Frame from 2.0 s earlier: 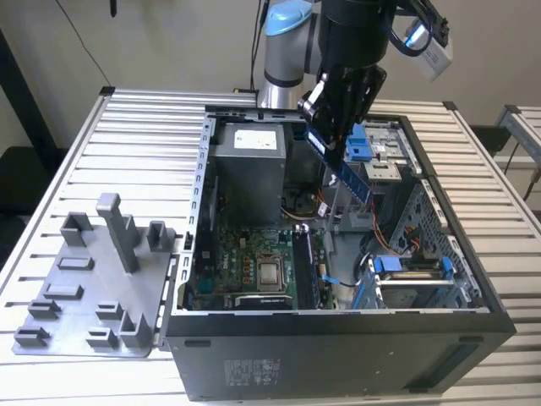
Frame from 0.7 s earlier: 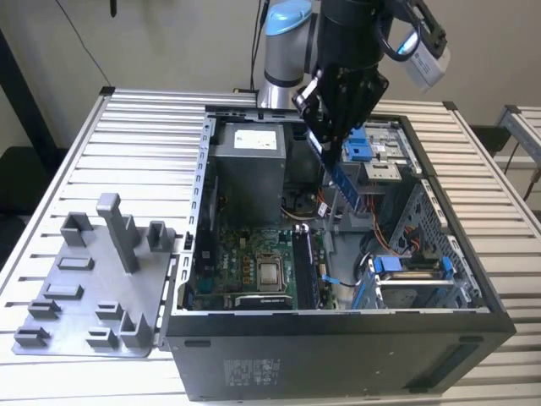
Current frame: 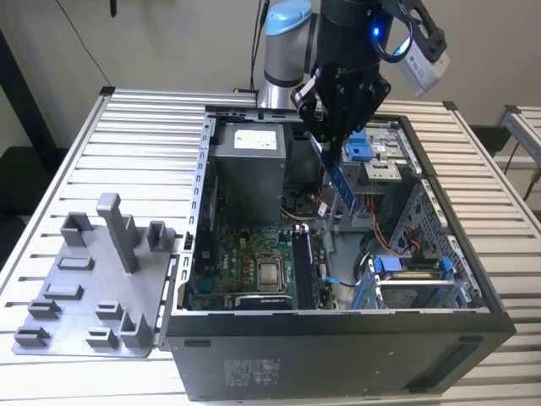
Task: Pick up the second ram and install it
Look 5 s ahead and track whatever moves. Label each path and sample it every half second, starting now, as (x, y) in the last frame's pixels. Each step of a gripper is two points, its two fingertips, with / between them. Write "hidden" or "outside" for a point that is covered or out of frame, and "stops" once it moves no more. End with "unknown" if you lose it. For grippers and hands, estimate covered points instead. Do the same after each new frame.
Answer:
blue RAM stick: (332, 169) (332, 170) (332, 171) (331, 171) (330, 172) (329, 172) (329, 173) (329, 174) (329, 175) (330, 176) (329, 180)
black two-finger gripper: (328, 168)/(335, 167) (328, 169)/(335, 167) (327, 170)/(334, 169) (327, 170)/(334, 170) (326, 171)/(333, 170) (326, 171)/(332, 171) (325, 172)/(332, 172) (326, 173)/(332, 173) (326, 174)/(333, 174) (326, 175)/(333, 175) (326, 179)/(333, 179)

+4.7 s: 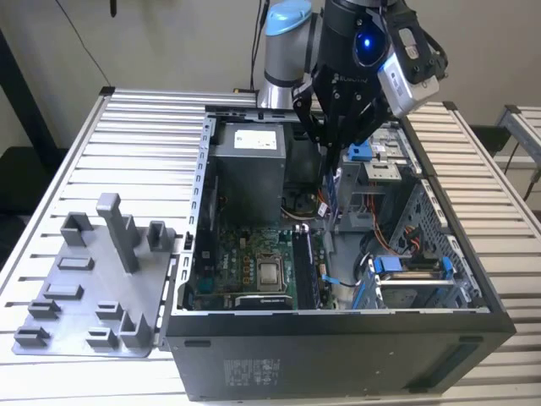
blue RAM stick: (330, 177) (329, 182) (328, 186) (328, 190) (328, 194) (327, 198) (326, 204) (325, 208) (323, 212) (322, 216) (320, 221)
black two-finger gripper: (326, 176)/(333, 176) (326, 181)/(332, 181) (325, 185)/(332, 185) (325, 189)/(331, 189) (324, 192)/(331, 192) (323, 196)/(330, 196) (322, 201)/(329, 201) (321, 205)/(328, 205) (320, 209)/(327, 209) (318, 213)/(325, 213) (316, 217)/(323, 217)

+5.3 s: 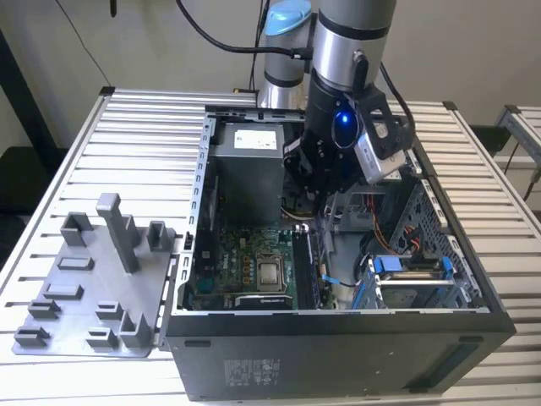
blue RAM stick: (319, 223) (316, 228) (314, 232) (312, 236) (311, 239) (309, 242) (308, 245) (308, 249) (307, 253) (306, 256) (305, 260)
black two-finger gripper: (315, 220)/(322, 220) (313, 225)/(319, 225) (310, 229)/(317, 229) (309, 232)/(315, 232) (307, 235)/(313, 235) (306, 238)/(311, 238) (305, 241)/(311, 241) (304, 244)/(310, 244) (304, 248)/(310, 248) (303, 252)/(309, 252) (302, 255)/(308, 255)

